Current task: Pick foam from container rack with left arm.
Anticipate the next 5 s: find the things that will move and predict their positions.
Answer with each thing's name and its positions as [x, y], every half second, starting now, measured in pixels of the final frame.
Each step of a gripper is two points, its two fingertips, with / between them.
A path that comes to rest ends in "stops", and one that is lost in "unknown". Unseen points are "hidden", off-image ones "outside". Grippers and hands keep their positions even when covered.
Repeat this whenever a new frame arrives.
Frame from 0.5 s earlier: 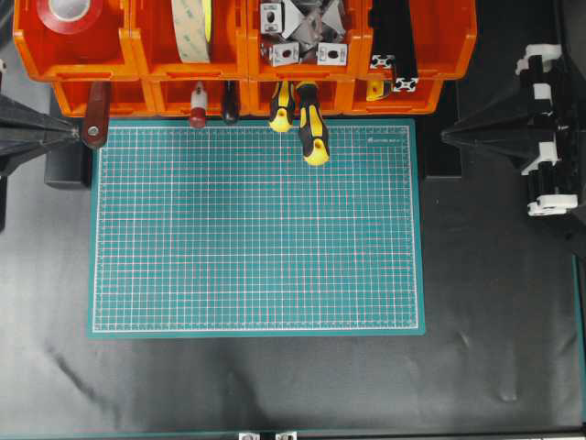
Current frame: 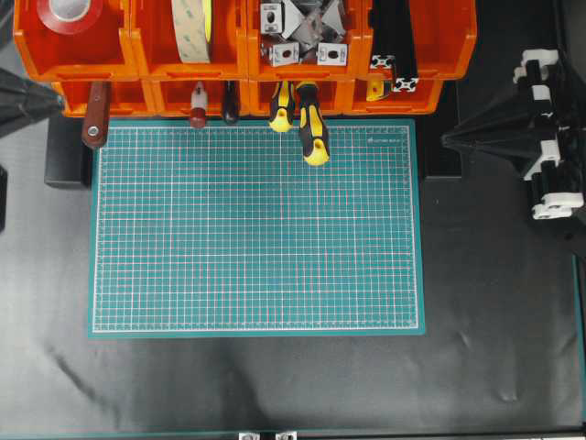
foam tape roll: [192, 18] [192, 18] [192, 18] [192, 18] [192, 18] [193, 18] [195, 18] [187, 12] [189, 37] [239, 181] [276, 270]
left gripper: [64, 101]/[64, 106] [92, 72]/[92, 79] [120, 44]/[120, 51] [143, 21]/[143, 29] outside outside outside outside outside outside [261, 289]/[262, 317]
right gripper: [441, 138]/[441, 143] [445, 144]/[445, 148] [449, 149]/[449, 153] [452, 154]/[452, 159] [453, 161]/[453, 166] [454, 163]/[454, 168] [455, 165]/[455, 169] [455, 165]/[455, 170] [457, 164]/[457, 169] [467, 160]/[467, 165] [490, 150]/[490, 155]

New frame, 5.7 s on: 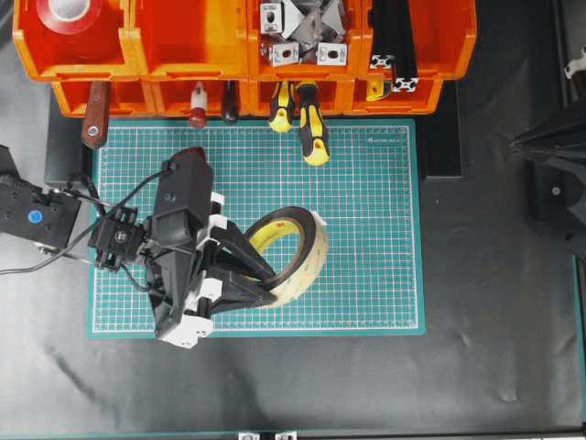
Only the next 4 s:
foam tape roll: [283, 257] [280, 260] [322, 290] [343, 281] stops
left gripper: [275, 274]/[277, 299] [274, 257]/[276, 302] [274, 253]/[276, 307] [273, 246]/[275, 300] [256, 238]/[255, 296] [203, 220]/[192, 279] [177, 211]/[162, 272] [172, 209]/[157, 269] [172, 208]/[157, 269]

